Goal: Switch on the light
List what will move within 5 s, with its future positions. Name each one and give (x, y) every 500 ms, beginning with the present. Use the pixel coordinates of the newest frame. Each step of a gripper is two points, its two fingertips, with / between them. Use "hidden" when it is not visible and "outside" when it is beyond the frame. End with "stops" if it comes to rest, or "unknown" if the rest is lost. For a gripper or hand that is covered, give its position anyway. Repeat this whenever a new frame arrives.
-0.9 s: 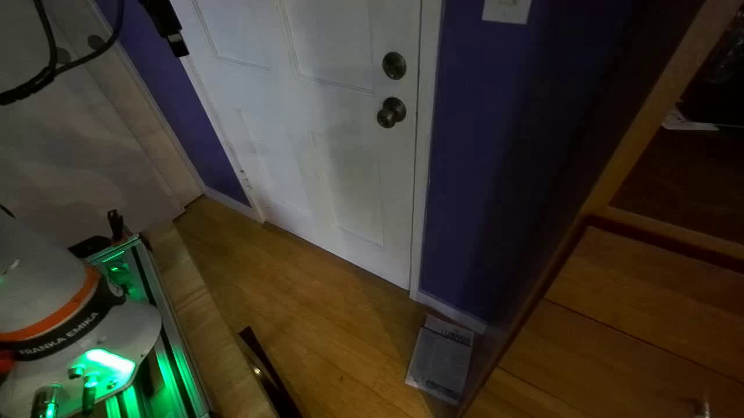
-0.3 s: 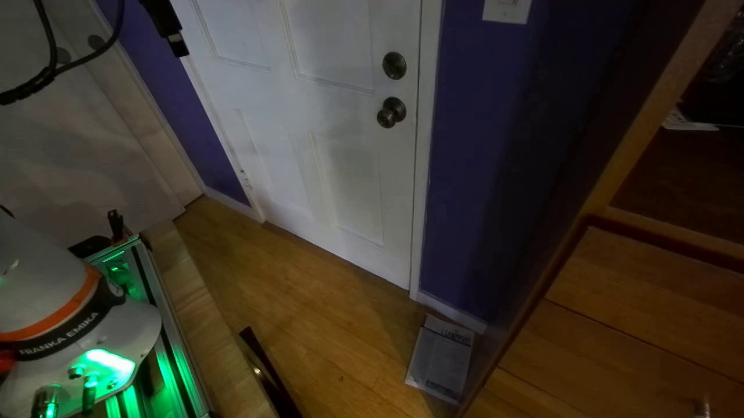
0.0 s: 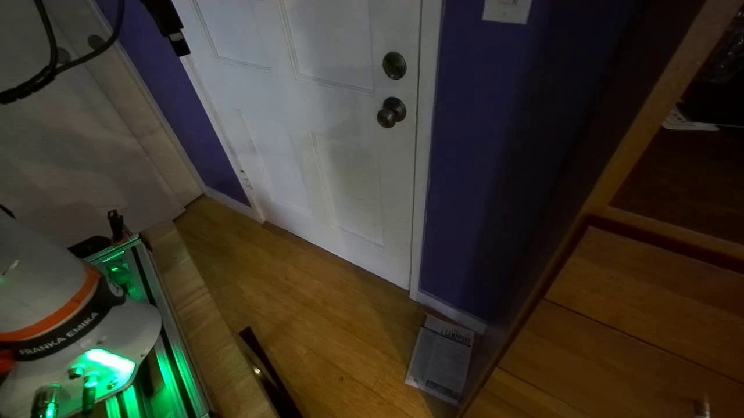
black robot gripper: (184, 53)/(177, 46) (234, 37)/(216, 28) (280, 10)/(243, 15) outside outside outside (458, 8)/(428, 5) outside outside outside outside

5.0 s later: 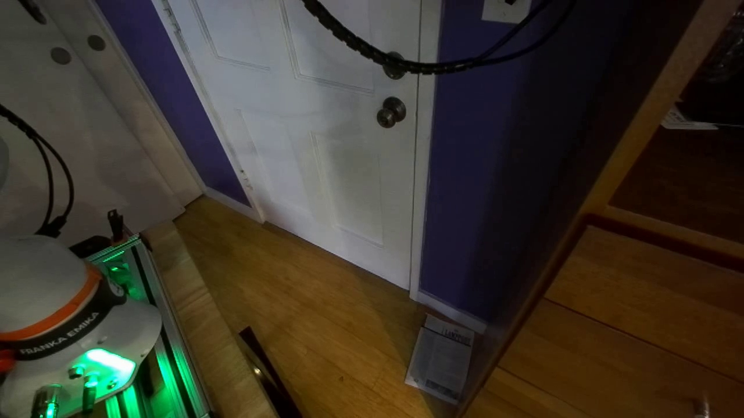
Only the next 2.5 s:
black robot gripper: outside outside outside (463, 47)/(434, 28) (421, 62)/(386, 45) (378, 76)/(338, 63)

